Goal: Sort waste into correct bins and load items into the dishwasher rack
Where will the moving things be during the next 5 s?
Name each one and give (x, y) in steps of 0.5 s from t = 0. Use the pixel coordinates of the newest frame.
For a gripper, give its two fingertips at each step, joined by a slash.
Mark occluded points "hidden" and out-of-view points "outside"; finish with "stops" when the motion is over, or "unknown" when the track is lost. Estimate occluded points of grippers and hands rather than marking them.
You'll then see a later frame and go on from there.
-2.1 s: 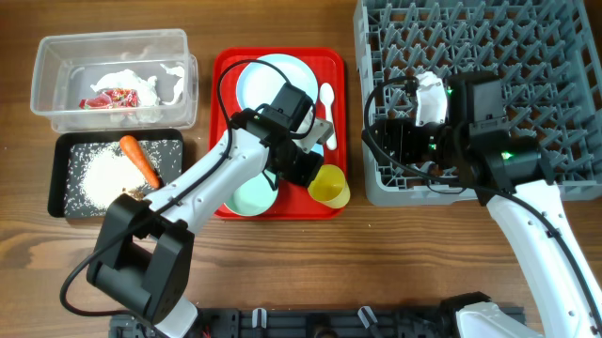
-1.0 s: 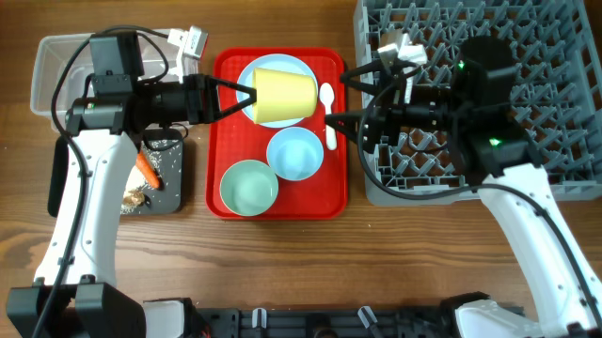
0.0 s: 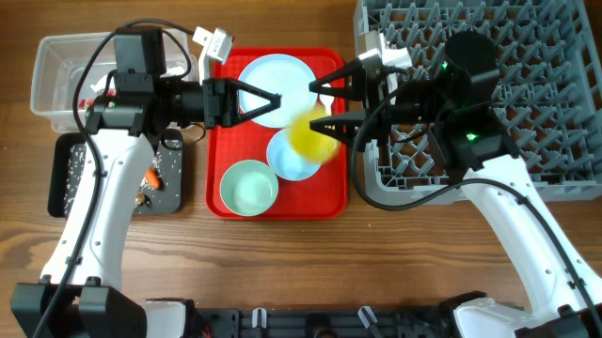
yellow cup: (313, 137) (312, 175) (314, 183) (315, 183) (315, 184) (315, 185) (315, 186) (312, 180) (307, 171) (309, 175) (308, 169)
light blue bowl: (294, 153) (291, 147) (290, 146) (290, 146) (290, 146) (290, 146) (290, 146) (285, 143) (277, 139) stops
robot's left gripper: (279, 101)/(279, 101) (280, 100)/(280, 100) (305, 171)/(319, 173) (288, 185)/(311, 182) (291, 181)/(312, 179) (299, 199)/(321, 197) (301, 205)/(326, 200) (301, 203)/(326, 197) (313, 189)/(313, 189) (313, 188)/(314, 188) (321, 183)/(321, 183)
robot's right gripper: (312, 125)/(311, 89) (312, 125)/(311, 88) (362, 97)/(373, 73) (361, 101)/(374, 77) stops

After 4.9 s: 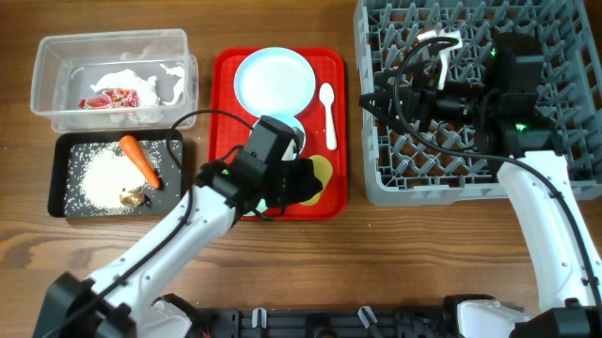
yellow cup: (311, 178) (296, 134) (308, 142) (312, 146) (312, 145) (311, 142) (312, 139) (313, 131) (326, 122) (389, 107) (433, 149)
robot's left gripper: (320, 186)/(320, 186) (280, 140)/(280, 140) (289, 154)/(289, 154) (294, 158)/(294, 158) (292, 156)/(292, 156) (293, 153)/(293, 153) (293, 149)/(293, 149) (293, 150)/(293, 151) (293, 129)/(293, 129) (296, 138)/(295, 142) (281, 119)/(285, 117)
robot's right gripper: (361, 100)/(375, 80) (361, 103)/(375, 78) (356, 123)/(359, 83) (337, 145)/(330, 105) (326, 145)/(321, 125) (325, 152)/(317, 122) (325, 152)/(317, 120) (326, 150)/(318, 123) (327, 122)/(329, 105) (388, 103)/(414, 103) (430, 140)/(462, 144)

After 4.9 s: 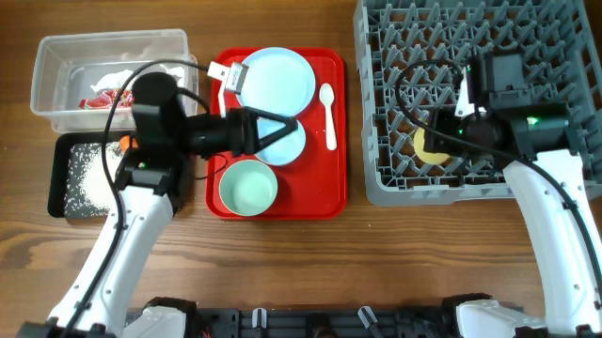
yellow cup: (434, 145) (430, 167) stops
light blue bowl: (277, 139) (277, 139) (277, 139) (277, 139) (278, 141) (282, 139) hidden (418, 23) (415, 26) (405, 36) (393, 50)
robot's left gripper: (294, 124)/(296, 126) (235, 119)/(244, 115) (231, 122)/(245, 116) (174, 120)/(204, 97) (135, 134)/(164, 103) stops
robot's right gripper: (429, 134)/(461, 138) (422, 154)/(453, 157) (407, 105)/(453, 110) (309, 108)/(342, 107) (298, 142)/(302, 142) (320, 114)/(320, 114) outside (423, 6)/(423, 6) (423, 10)/(423, 10) (422, 23)/(422, 23) (358, 47)/(379, 16)

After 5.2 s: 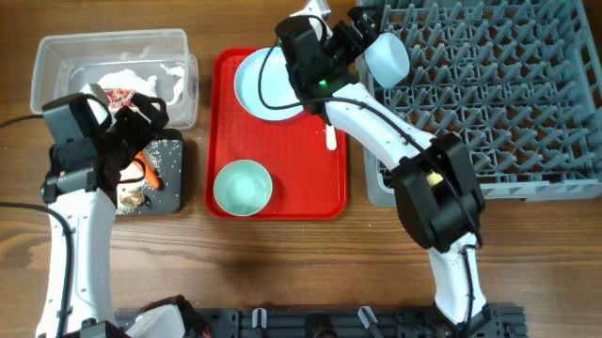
mint green bowl: (243, 187) (243, 187) (243, 187) (242, 183) (248, 181) (322, 118) (388, 102) (429, 94) (435, 97) (433, 103) (413, 113)
robot's right gripper: (354, 33)/(380, 8) (260, 130)/(296, 109) (264, 174)/(285, 172) (271, 179)/(272, 179) (272, 180)/(272, 180) (433, 83)/(434, 83) (435, 82)/(435, 82) (440, 91)/(440, 90) (451, 86)/(452, 86) (447, 88)/(448, 88) (413, 104)/(424, 84)

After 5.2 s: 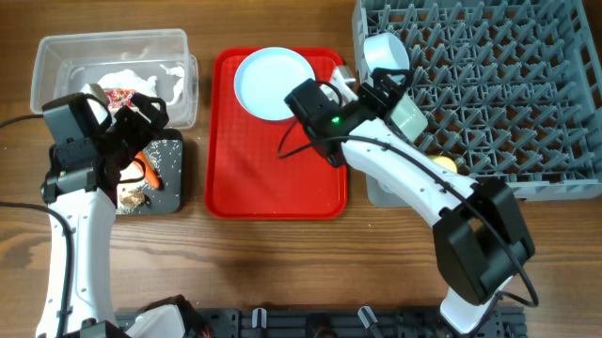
mint green bowl: (404, 117) (396, 128) (395, 130) hidden hidden hidden (395, 130) stops
light blue plate: (275, 84) (275, 84) (275, 84) (275, 84) (275, 84) (266, 95) (274, 67) hidden (473, 39) (470, 43) (463, 53)
robot's right gripper: (387, 106)/(406, 71) (317, 91)/(353, 64) (265, 157)/(303, 129) (261, 77)/(303, 75) (291, 99)/(311, 104) (303, 107)/(304, 107) (305, 93)/(306, 93) (469, 9)/(469, 9) (495, 12)/(496, 12) (471, 27)/(471, 27) (486, 28)/(487, 28)

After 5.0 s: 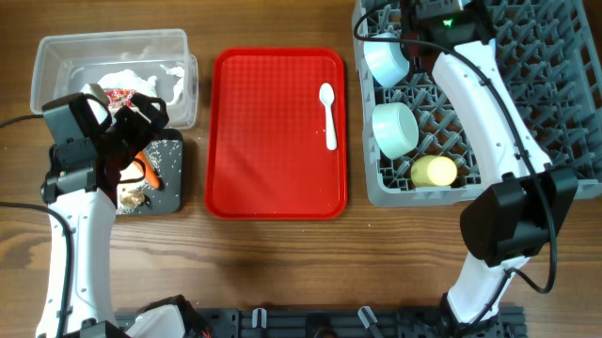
light blue plate: (466, 49) (454, 81) (452, 91) stops
white plastic spoon: (328, 115) (328, 115) (328, 115) (328, 115) (328, 115) (329, 111) (332, 100) (335, 89) (370, 89) (408, 113) (446, 136)
robot's right gripper: (488, 27)/(489, 27) (439, 49)/(487, 22) (304, 79)/(341, 54) (303, 103)/(329, 100) (311, 107)/(334, 108) (322, 105)/(338, 107) (329, 106)/(331, 106) (329, 97)/(331, 97) (429, 67)/(432, 69) (500, 133)/(502, 136) (500, 135)/(502, 138)

